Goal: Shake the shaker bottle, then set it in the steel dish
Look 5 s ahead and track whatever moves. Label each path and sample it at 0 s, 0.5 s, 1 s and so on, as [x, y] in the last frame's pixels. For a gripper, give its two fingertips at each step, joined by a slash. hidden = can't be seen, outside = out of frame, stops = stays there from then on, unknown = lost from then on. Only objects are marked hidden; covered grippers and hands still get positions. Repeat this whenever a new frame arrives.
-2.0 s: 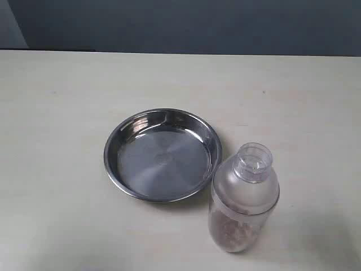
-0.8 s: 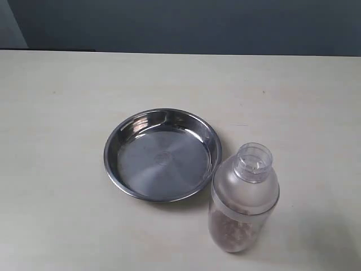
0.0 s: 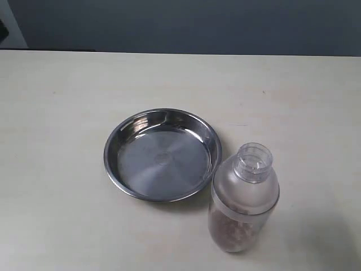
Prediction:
robot's left gripper: [2, 21]/[2, 21] [88, 80]/[88, 81] [149, 145]/[163, 178] [167, 134]/[177, 168] [165, 99]/[180, 130] [158, 80]/[173, 107] [141, 55]/[159, 93] [86, 59]/[121, 84] [104, 102]/[143, 122] [155, 155]/[171, 172] [165, 177]/[192, 220]

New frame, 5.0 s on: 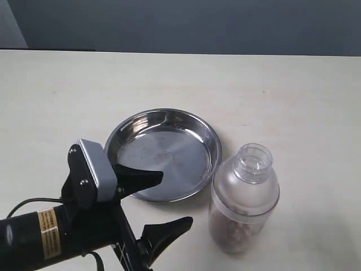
clear plastic shaker bottle: [244, 199] [244, 199] [245, 198] [249, 196] [253, 192] [250, 175] [217, 117] [173, 91] [165, 79] [154, 93] [151, 56]
robot's left gripper: [164, 176]/[191, 219] [178, 199]/[207, 250] [212, 179]/[247, 231] [234, 183]/[267, 235] [251, 179]/[282, 221] [250, 178]/[280, 222] [208, 100]/[244, 130] [161, 66]/[200, 89] [159, 101]/[194, 114] [154, 65]/[191, 84] [160, 83]/[195, 100]

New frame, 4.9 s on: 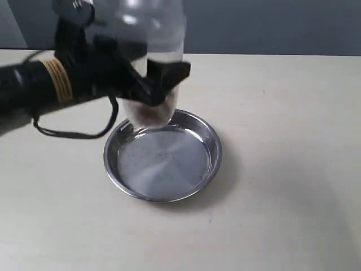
clear plastic shaker bottle: [151, 52] [152, 71] [155, 55] [136, 91] [143, 94] [149, 92] [154, 83] [155, 66] [157, 61] [153, 86] [150, 46]
robot's left gripper: [153, 54]/[191, 73] [156, 64]/[192, 87] [159, 58]/[194, 79] [132, 92]/[169, 109] [137, 75]/[170, 91] [149, 70]/[181, 79] [160, 85]/[192, 103] [164, 76]/[198, 92] [162, 103]/[192, 119] [152, 56]/[184, 75] [165, 76]/[195, 95]

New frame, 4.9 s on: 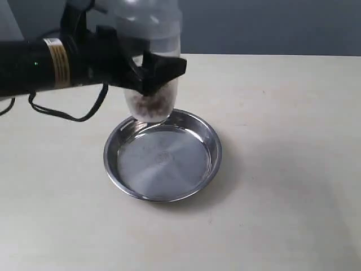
clear plastic shaker bottle: [149, 45] [154, 47] [161, 67] [168, 83] [171, 110] [167, 76] [164, 82] [161, 89] [160, 98] [174, 119] [160, 66]
robot's left gripper: [158, 53]/[190, 73] [167, 85]/[196, 103] [163, 93]/[191, 109] [168, 42]/[199, 61] [176, 106]/[204, 122] [172, 75]/[202, 96] [151, 73]/[185, 82] [163, 91]/[192, 107] [161, 99]/[191, 118] [176, 114]/[205, 131] [166, 70]/[197, 87]

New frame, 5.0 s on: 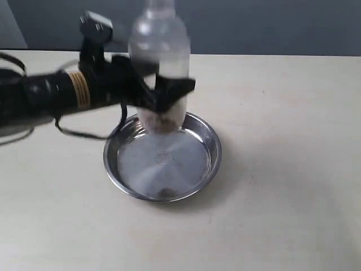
clear plastic shaker bottle: [160, 66] [159, 100] [164, 102] [164, 106] [160, 113] [165, 117] [165, 119] [164, 120] stops
robot's left gripper: [166, 70]/[197, 87] [161, 92]/[191, 111] [169, 99]/[196, 126] [162, 95]/[191, 117] [161, 105]/[189, 126] [164, 111]/[191, 133] [163, 110]/[190, 134] [160, 123]/[188, 152] [143, 125]/[176, 152] [102, 114]/[141, 149] [29, 90]/[78, 127]

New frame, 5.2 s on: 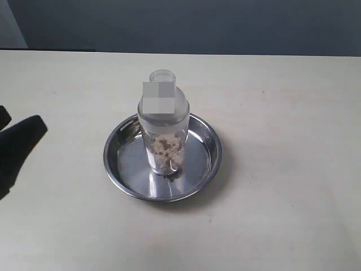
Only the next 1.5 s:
robot's left gripper: [7, 109]/[39, 118] outside outside outside

